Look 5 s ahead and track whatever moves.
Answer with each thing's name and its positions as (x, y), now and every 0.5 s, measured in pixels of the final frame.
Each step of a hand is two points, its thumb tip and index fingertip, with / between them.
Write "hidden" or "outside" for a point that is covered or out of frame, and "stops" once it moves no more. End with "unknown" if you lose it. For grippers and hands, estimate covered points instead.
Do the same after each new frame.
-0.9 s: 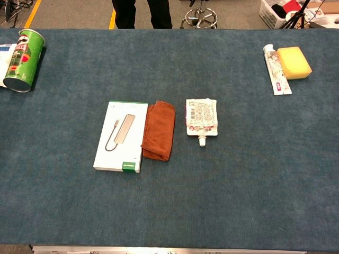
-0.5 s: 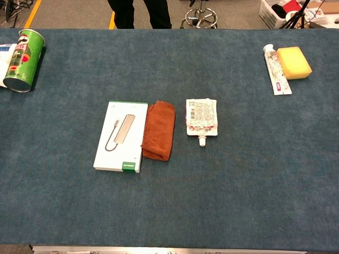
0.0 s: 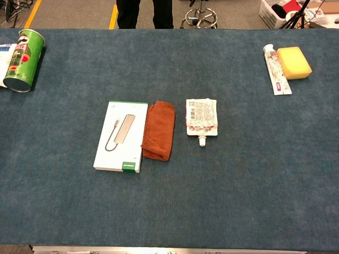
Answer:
left robot hand: outside outside outside outside outside outside outside outside (4, 93)/(0, 71) (26, 116)/(0, 90) (34, 129)/(0, 101)
right robot hand: outside outside outside outside outside outside outside outside (307, 92)/(338, 69) (292, 129)/(338, 98) (293, 133)/(338, 101)

